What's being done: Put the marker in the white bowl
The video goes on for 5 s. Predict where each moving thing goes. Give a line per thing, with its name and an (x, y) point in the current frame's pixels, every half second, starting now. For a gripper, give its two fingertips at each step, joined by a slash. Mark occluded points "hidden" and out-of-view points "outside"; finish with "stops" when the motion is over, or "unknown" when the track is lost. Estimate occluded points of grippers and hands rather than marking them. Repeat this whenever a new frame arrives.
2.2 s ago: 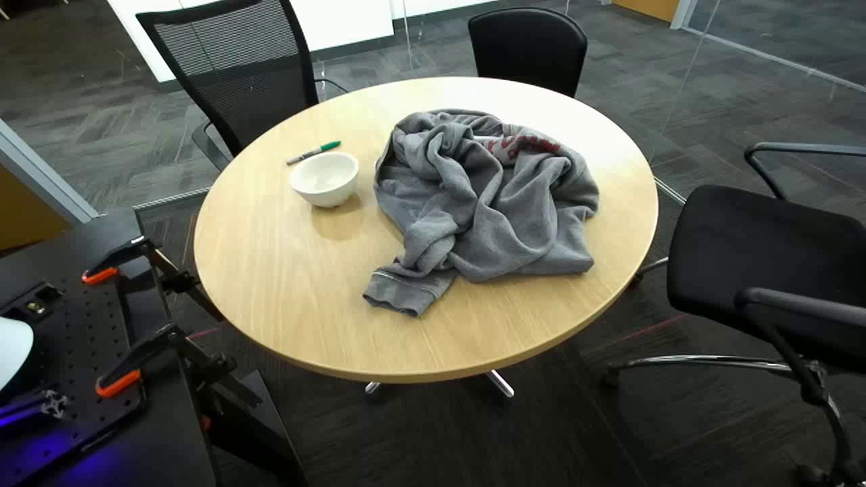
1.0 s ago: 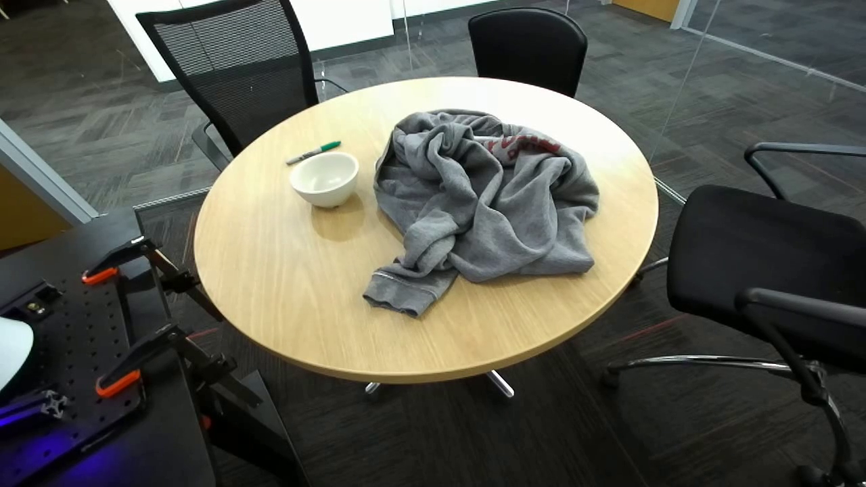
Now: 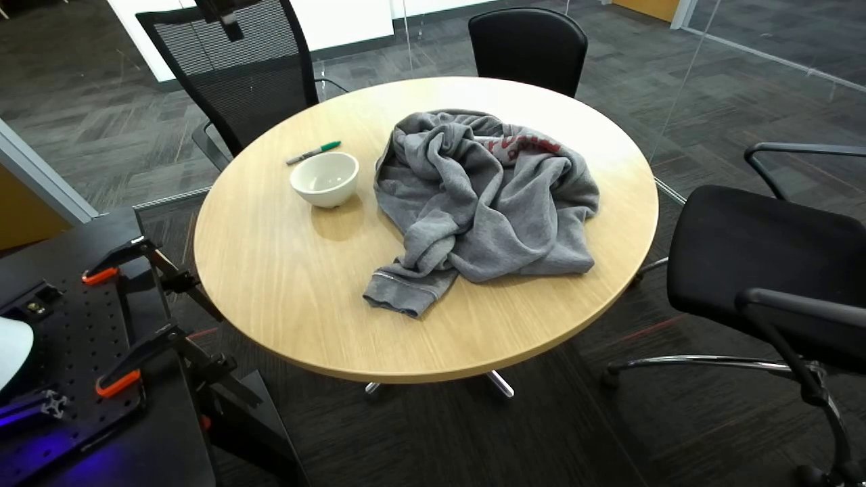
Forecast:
gripper: (238, 38)/(215, 22) (273, 69)/(252, 51) (295, 110)/(277, 95) (301, 136)/(285, 119) (301, 136)/(285, 118) (302, 138)/(285, 121) (308, 141)/(291, 123) (314, 146)/(299, 129) (321, 149)/(307, 132) (329, 152)/(315, 136) (330, 153)/(323, 144)

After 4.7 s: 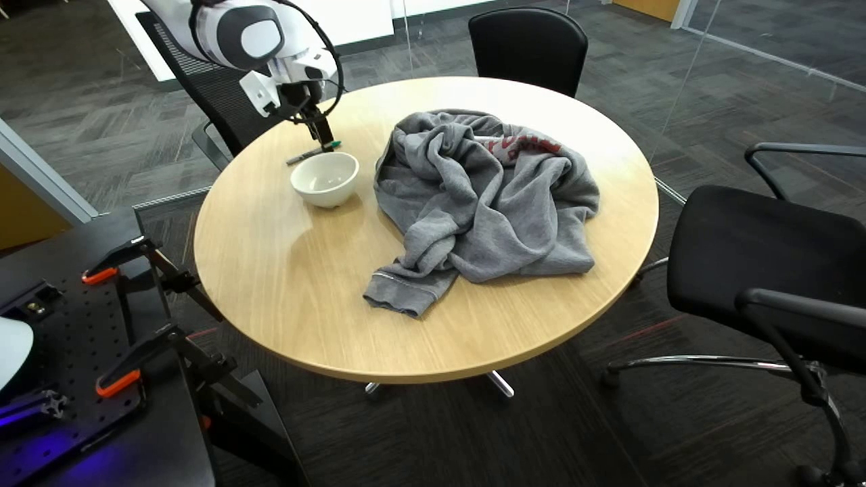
green-capped marker: (314, 153) (314, 153) (313, 153) (310, 140) (314, 124) (324, 118) (334, 115) (342, 115) (338, 118) (334, 120) (335, 129)
gripper: (330, 153)/(317, 138) (330, 151)/(325, 146) (328, 150)/(325, 147) (325, 137)/(323, 135) (329, 121)/(328, 118) (338, 114)/(338, 110) (349, 104)/(350, 101) (350, 111)/(353, 107) (342, 114)/(346, 109) (338, 118)/(341, 114) (341, 124)/(346, 120)

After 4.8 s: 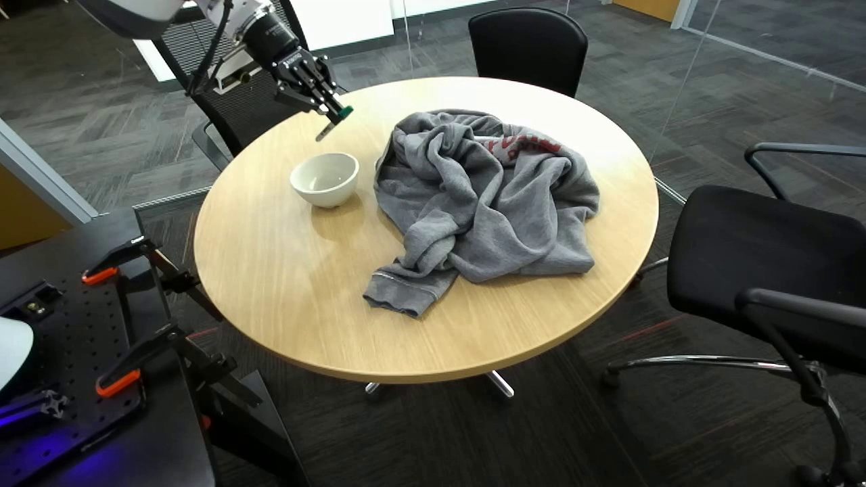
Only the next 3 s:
green-capped marker: (334, 124) (337, 135) (339, 147) (336, 164) (338, 173) stops
gripper: (339, 121)/(343, 117) (345, 128)/(350, 124) (344, 145)/(349, 142) (337, 162)/(346, 154) (322, 162)/(349, 142) (312, 144)/(342, 121) (299, 134)/(331, 109)

